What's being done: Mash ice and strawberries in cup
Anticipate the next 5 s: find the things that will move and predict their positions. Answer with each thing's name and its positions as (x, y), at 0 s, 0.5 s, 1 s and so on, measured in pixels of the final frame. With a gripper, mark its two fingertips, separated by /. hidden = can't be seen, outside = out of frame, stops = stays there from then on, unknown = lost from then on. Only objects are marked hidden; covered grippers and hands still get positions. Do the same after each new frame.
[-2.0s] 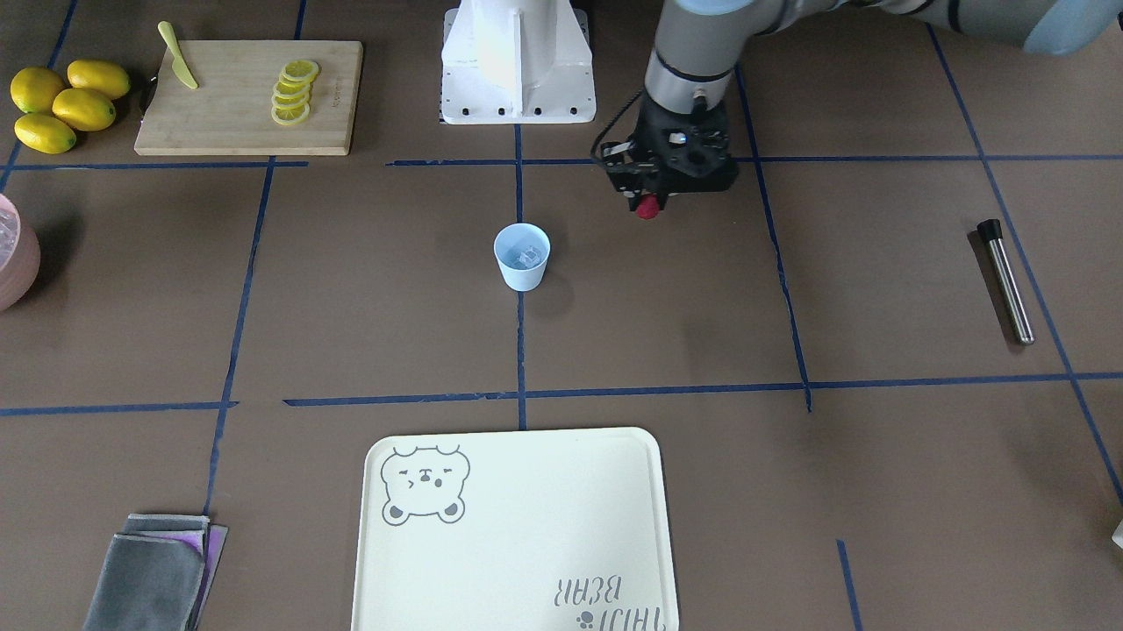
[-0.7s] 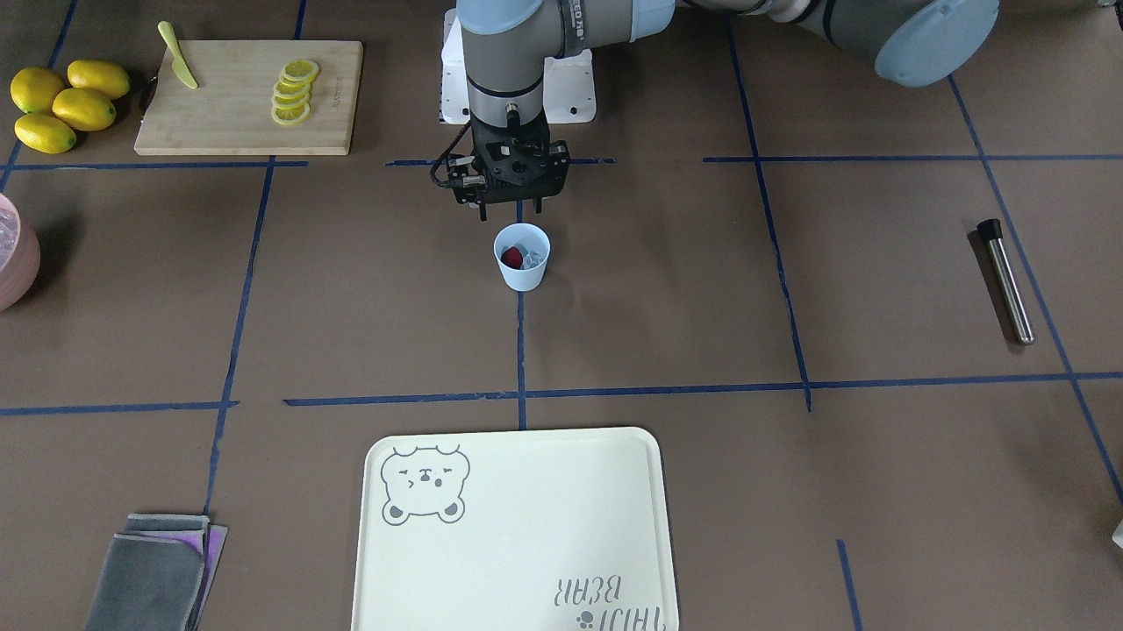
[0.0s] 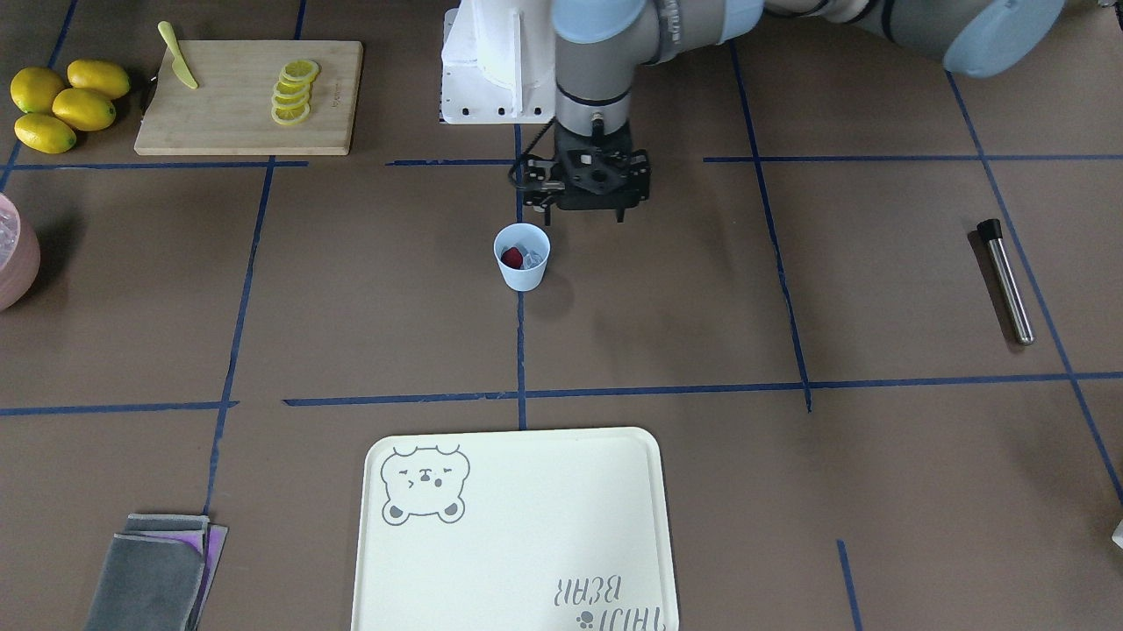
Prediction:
steel muddler with black tip: (1005, 280) (1005, 280) (1005, 280) (1005, 280) (1005, 280) (1005, 280) (1005, 280) (992, 295) (967, 323) (942, 351) (866, 338)
robot's left gripper: (617, 219)/(551, 222) (816, 245)/(746, 245) (1057, 248)/(983, 243) outside/(1093, 240) outside/(1066, 283) (1062, 296)/(1007, 295) (1047, 298)/(992, 295) (1025, 301)/(1000, 300) (1015, 313)/(997, 311) (978, 367)/(958, 358) (905, 386)/(884, 369)

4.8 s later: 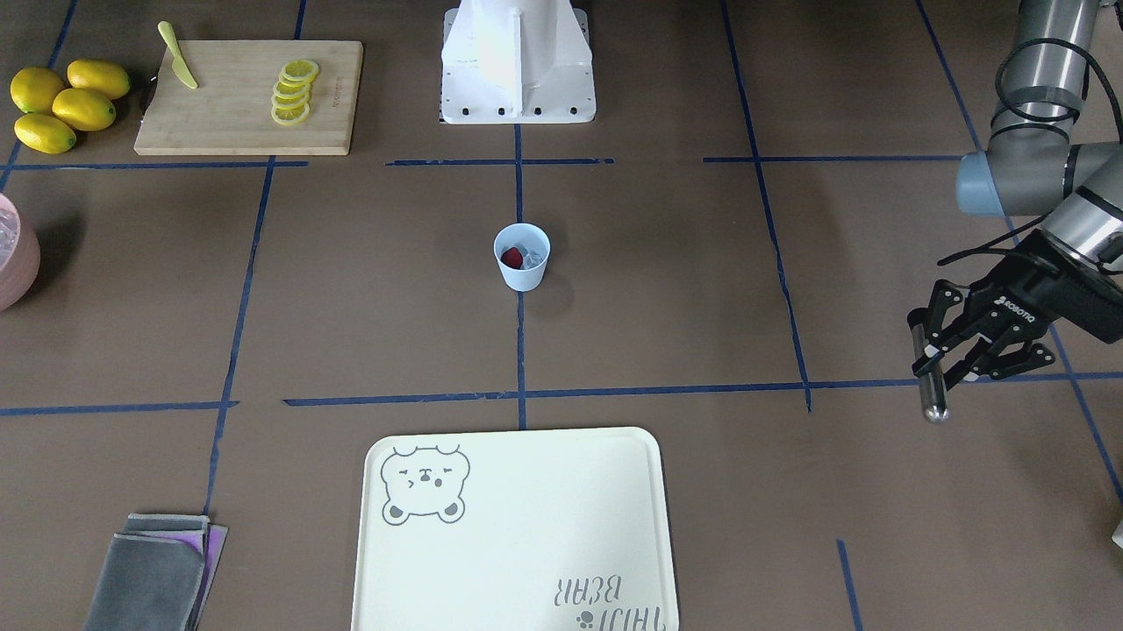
steel muddler with black tip: (928, 366) (788, 302) (648, 238) (531, 186) (508, 189) (508, 198) (512, 208) (507, 203) (503, 199) (520, 215) (540, 234)
robot's left gripper: (939, 387)/(919, 374) (831, 363)/(811, 342) (633, 261)/(622, 239) (526, 187)/(517, 166) (500, 190)/(491, 171) (503, 201)/(495, 183) (507, 212)/(499, 195) (504, 212)/(496, 196) (497, 199)/(488, 181) (500, 221)/(488, 202) (515, 250)/(500, 234)

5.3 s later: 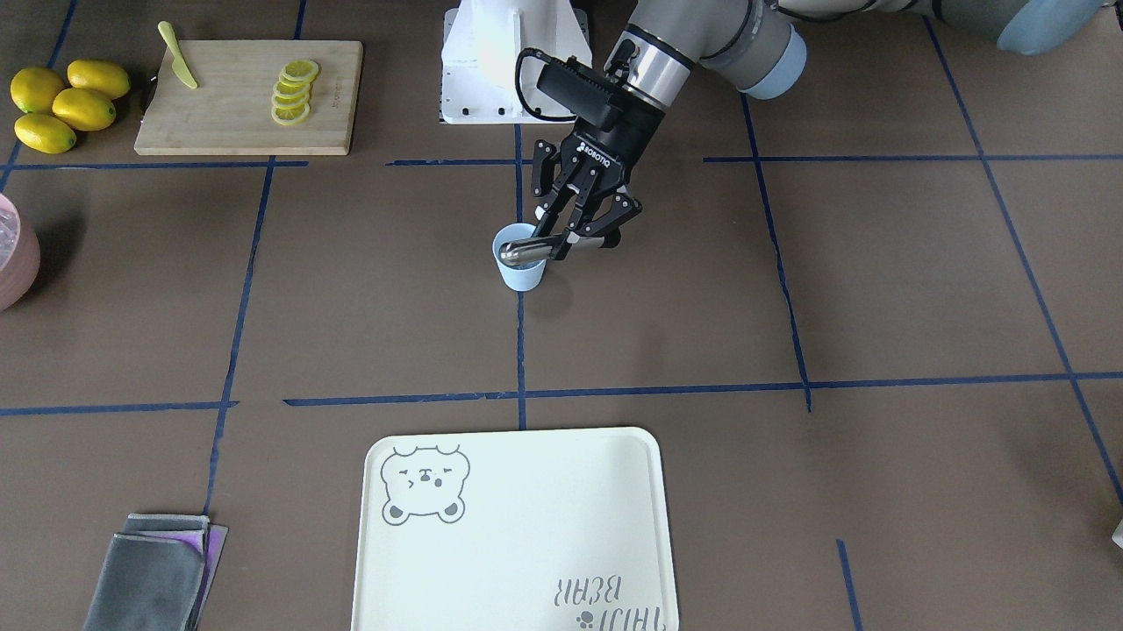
steel muddler with black tip: (555, 247) (687, 257) (819, 266) (933, 273) (965, 273) (998, 272) (1008, 274) stops
robot's left gripper: (552, 260)/(536, 247) (639, 269)/(621, 260) (799, 283)/(776, 278) (969, 274)/(943, 274) (1015, 269)/(992, 271) (1021, 288)/(1002, 289) (1029, 295)/(1009, 295) (1042, 291)/(987, 292) (1101, 290)/(1039, 286) outside outside

